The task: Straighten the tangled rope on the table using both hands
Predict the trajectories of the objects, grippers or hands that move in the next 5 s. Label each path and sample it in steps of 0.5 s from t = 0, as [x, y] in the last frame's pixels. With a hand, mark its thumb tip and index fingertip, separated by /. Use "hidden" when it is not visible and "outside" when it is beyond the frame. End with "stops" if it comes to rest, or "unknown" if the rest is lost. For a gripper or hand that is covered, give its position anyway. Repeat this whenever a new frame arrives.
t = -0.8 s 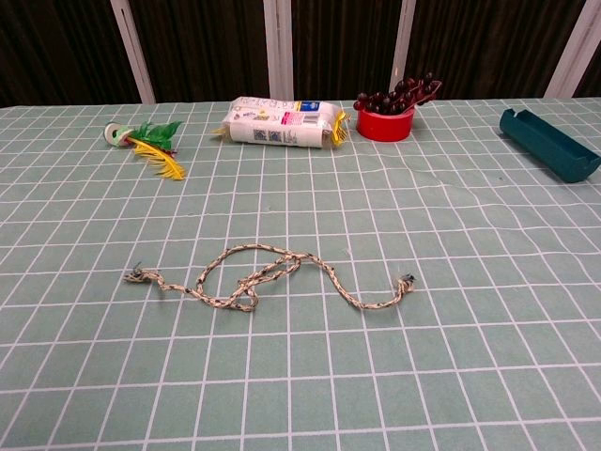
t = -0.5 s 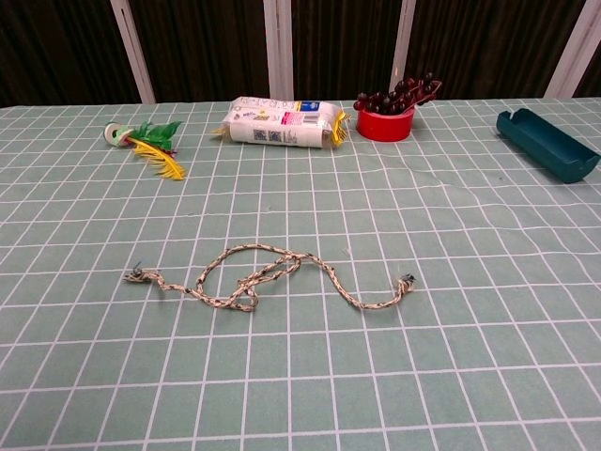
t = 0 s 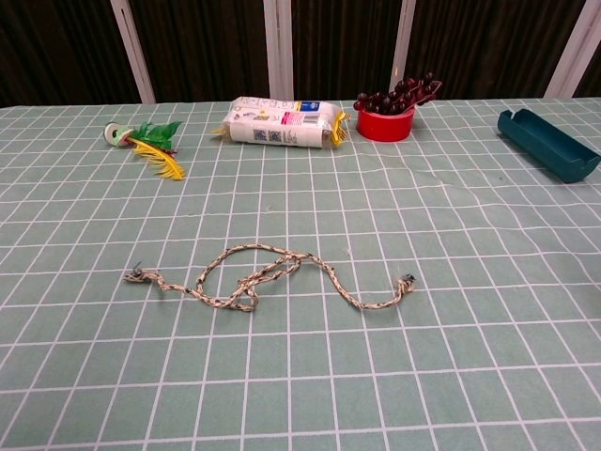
left robot hand: outside outside outside outside outside outside outside outside [13, 257]/[39, 214] [65, 270]/[85, 237] [130, 286]/[143, 265]
right robot hand: outside [491, 333]/[469, 280] [443, 331]/[428, 287] [396, 323]/[390, 295] [386, 316]/[383, 298] [385, 312]/[385, 301] [385, 314]/[387, 305] [387, 310]/[389, 302] [391, 308]/[393, 300] [401, 304]/[401, 295] [410, 299]/[410, 291]

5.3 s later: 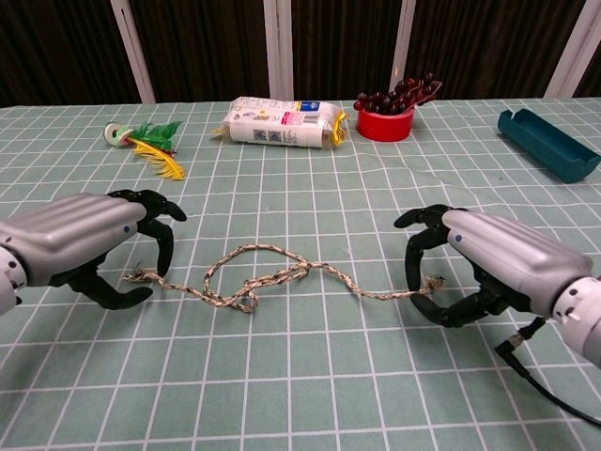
braided beige rope: [280, 277] [281, 276] [281, 276] [279, 275] [281, 241] [309, 257] [305, 259] [306, 246] [310, 269] [312, 287] [312, 287]
left robot hand: [150, 291]/[161, 273] [161, 291]/[169, 279] [161, 288]/[164, 281] [145, 269]/[148, 263] [77, 211]/[80, 203] [0, 186]/[0, 176] [0, 202]/[0, 192] [0, 233]/[1, 223] [0, 260]/[4, 250] [0, 266]/[36, 217] outside
right robot hand: [413, 298]/[414, 289] [417, 294]/[417, 286] [417, 290]/[417, 282] [432, 278]/[432, 270] [498, 236]/[498, 227] [571, 200]/[571, 192] outside outside outside outside outside

